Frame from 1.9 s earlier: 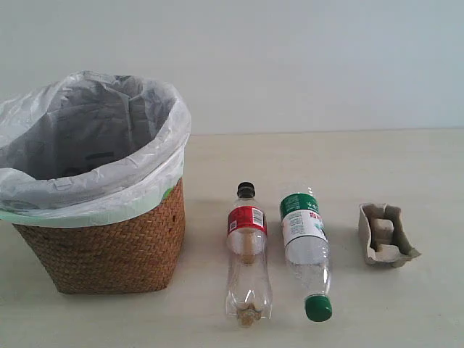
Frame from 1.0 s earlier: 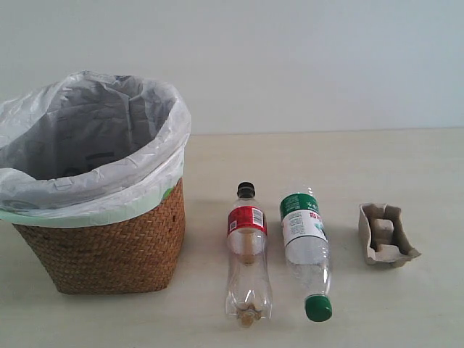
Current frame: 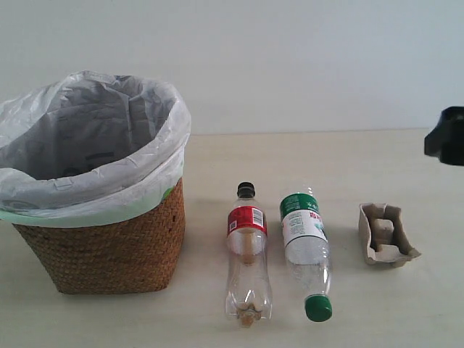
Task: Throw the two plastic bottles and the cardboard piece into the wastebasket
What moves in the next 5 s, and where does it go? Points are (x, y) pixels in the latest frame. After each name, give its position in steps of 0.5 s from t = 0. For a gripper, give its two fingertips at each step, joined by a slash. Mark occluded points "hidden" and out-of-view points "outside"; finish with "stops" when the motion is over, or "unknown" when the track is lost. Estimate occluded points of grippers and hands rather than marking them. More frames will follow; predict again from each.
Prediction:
cardboard egg carton piece: (386, 235) (386, 235) (386, 235) (386, 235) (387, 227) (402, 180) (450, 67) hidden (191, 9) hidden hidden
black robot gripper: outside (348, 225)/(419, 226) (348, 236)/(418, 237) (350, 251)/(413, 250) (359, 251)/(406, 248) (379, 209)/(414, 207) (432, 113)/(456, 112) outside (207, 20)/(241, 32) (173, 69)/(243, 78) (203, 141)/(288, 135)

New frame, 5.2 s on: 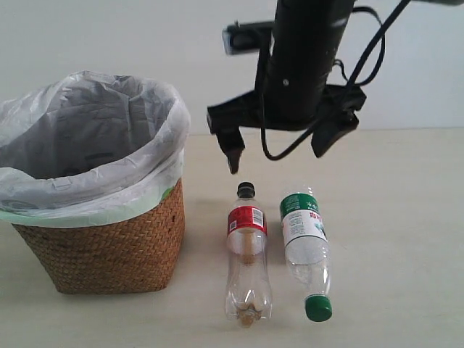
green-label plastic bottle: (307, 250) (307, 250) (310, 247) (316, 212) (354, 62) (247, 102) (140, 143) (84, 178) (78, 183) stops
red-label plastic bottle: (248, 256) (248, 256) (248, 256) (248, 256) (248, 256) (248, 256) (248, 256) (248, 256) (248, 256) (248, 256) (253, 247)
black robot gripper: (233, 173)/(318, 157) (275, 233)/(352, 223) (292, 260)/(334, 252) (298, 226)/(341, 216) (333, 80)/(386, 68) (232, 44)/(301, 55) (131, 8)/(216, 41) (187, 85)/(274, 91) (210, 152)/(291, 150) (221, 213)/(296, 208) (231, 248)/(289, 241)

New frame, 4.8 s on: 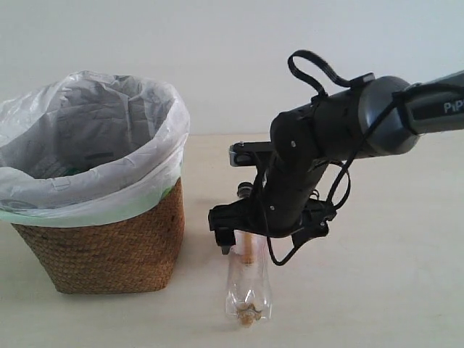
red-label plastic bottle: (248, 256) (261, 235) (317, 93) (210, 64) (134, 110) (99, 144) stops
black robot gripper: (225, 254)/(295, 246) (239, 240)/(281, 232) (287, 97)/(330, 86) (183, 59)/(228, 60) (134, 52)/(204, 61) (163, 63)/(213, 68) (249, 98)/(258, 97) outside outside outside outside

